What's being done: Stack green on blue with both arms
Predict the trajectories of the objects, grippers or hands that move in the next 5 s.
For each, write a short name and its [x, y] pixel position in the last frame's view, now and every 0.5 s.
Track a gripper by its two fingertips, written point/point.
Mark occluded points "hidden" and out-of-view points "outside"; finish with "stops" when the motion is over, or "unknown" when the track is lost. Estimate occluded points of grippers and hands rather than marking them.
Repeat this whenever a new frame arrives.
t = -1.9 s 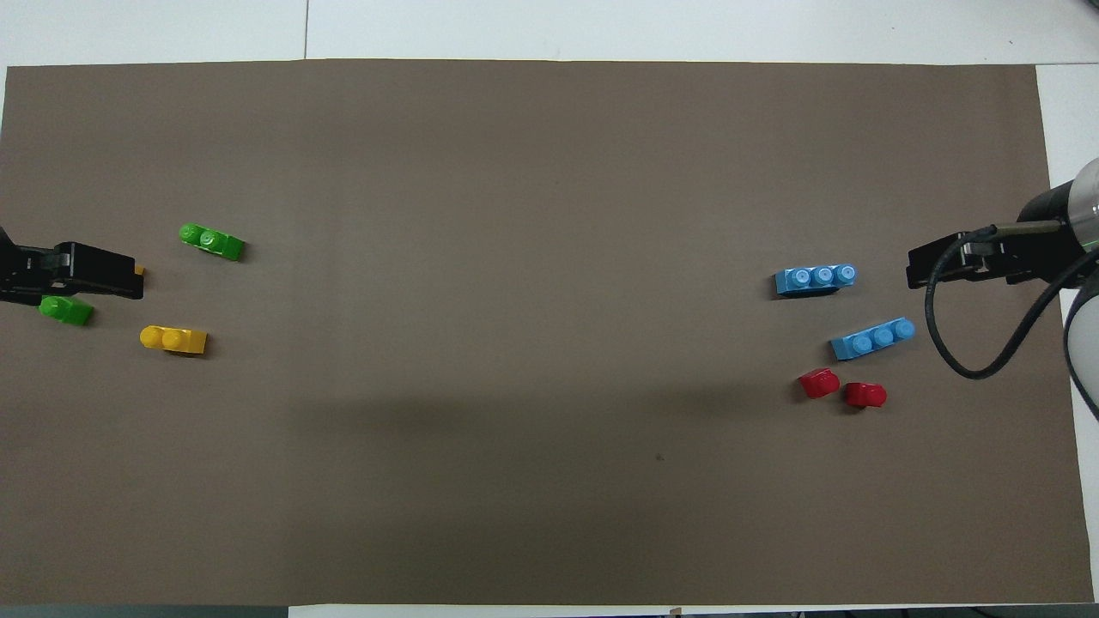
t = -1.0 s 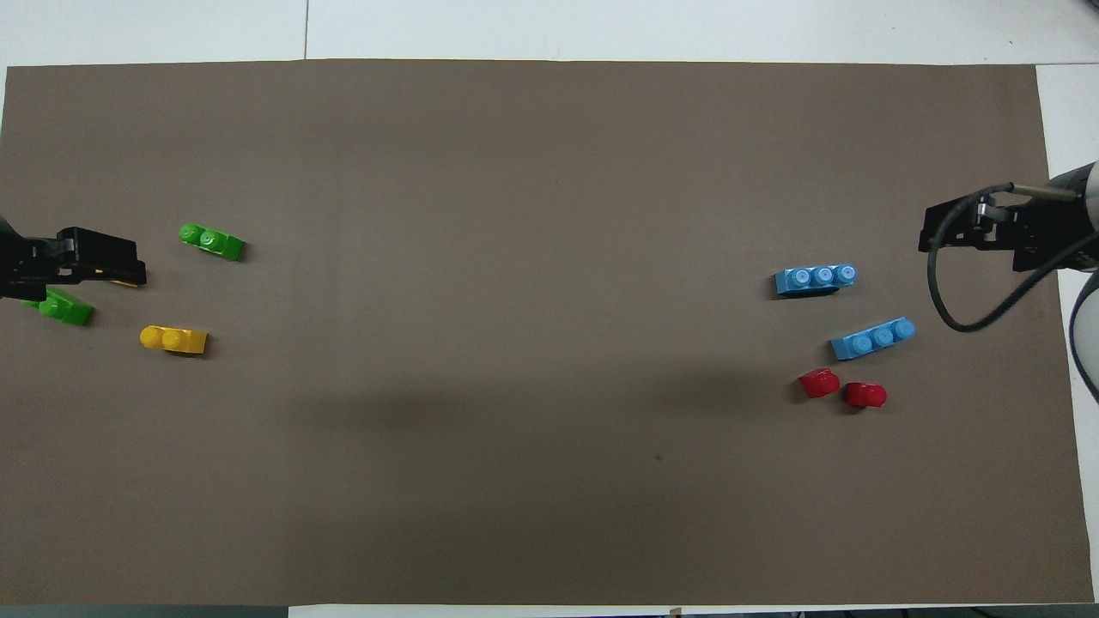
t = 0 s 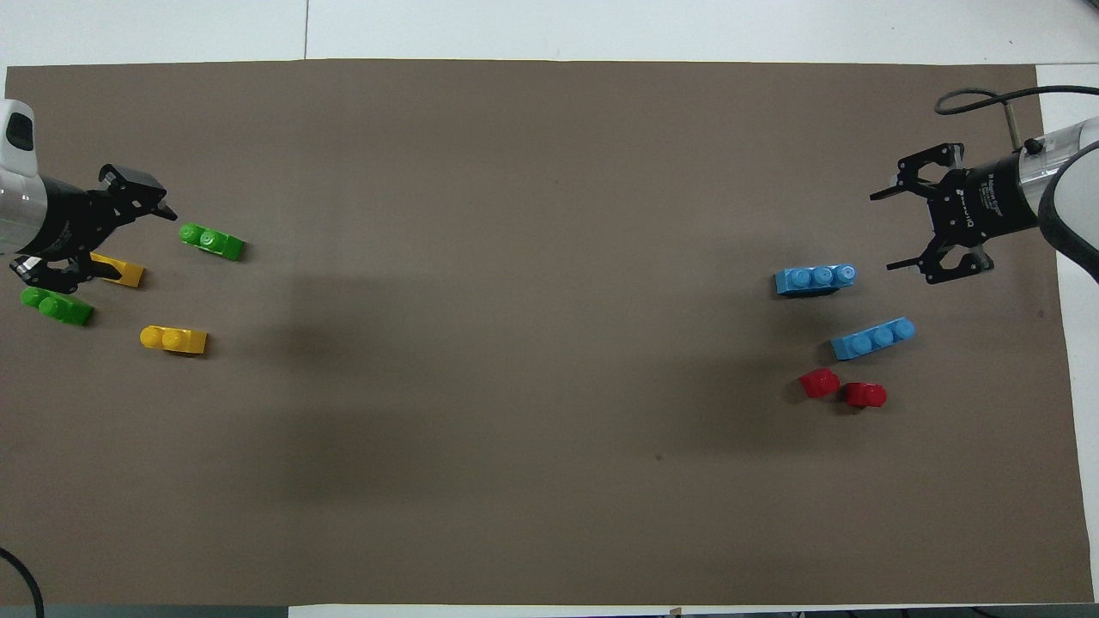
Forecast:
green brick: [211, 242] [211, 242] [211, 242] [211, 242] [211, 242] [211, 242] [210, 239] [213, 234] [243, 238] [296, 254] [389, 271]
long blue brick: [816, 278] [816, 278] [816, 278] [816, 278] [816, 278] [816, 278] [795, 246] [678, 219] [525, 248] [501, 289] [498, 305]
robot's left gripper: [163, 214]/[110, 269] [172, 197]/[144, 258] [197, 202]/[175, 261] [199, 197]/[180, 254] [202, 198]/[183, 255] [206, 211]/[192, 252] [203, 221]/[196, 241] [204, 219]/[197, 239] [231, 223]/[224, 246] [272, 240]/[269, 265] [377, 255]/[377, 280]
robot's right gripper: [891, 262]/[875, 199] [864, 281]/[849, 225] [846, 297]/[832, 243] [837, 298]/[827, 247] [828, 296]/[822, 258] [830, 288]/[826, 267] [824, 274]/[820, 252] [692, 218]/[687, 193] [535, 264]/[533, 238] [515, 308]/[515, 284] [519, 316]/[520, 293]

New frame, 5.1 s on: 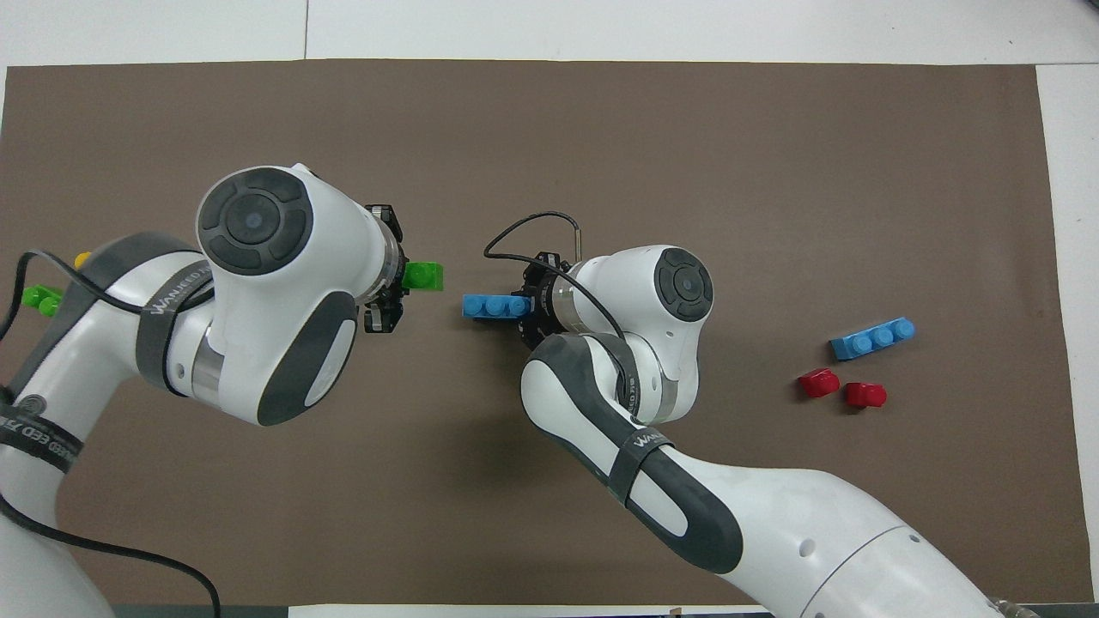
green brick: [412, 275] [470, 313] [482, 314] [486, 312] stops
robot's left gripper: [395, 260]/[395, 286] [456, 298]/[455, 322] [471, 302]/[470, 325] [473, 299]/[472, 322] [473, 296]/[474, 319] [450, 260]/[450, 315] [363, 220]/[364, 290] [278, 202]/[260, 272] [206, 190]/[162, 253] [161, 220]/[82, 257] [153, 265]/[62, 277]
robot's right gripper: [517, 318]/[518, 296] [520, 322]/[520, 301] [520, 323]/[521, 301] [520, 323]/[521, 301] [520, 323]/[520, 301] [521, 324]/[521, 298] [562, 311]/[567, 258] [670, 277]/[660, 214] [833, 272]/[784, 216] [962, 280]/[875, 268] [987, 282]/[897, 280]

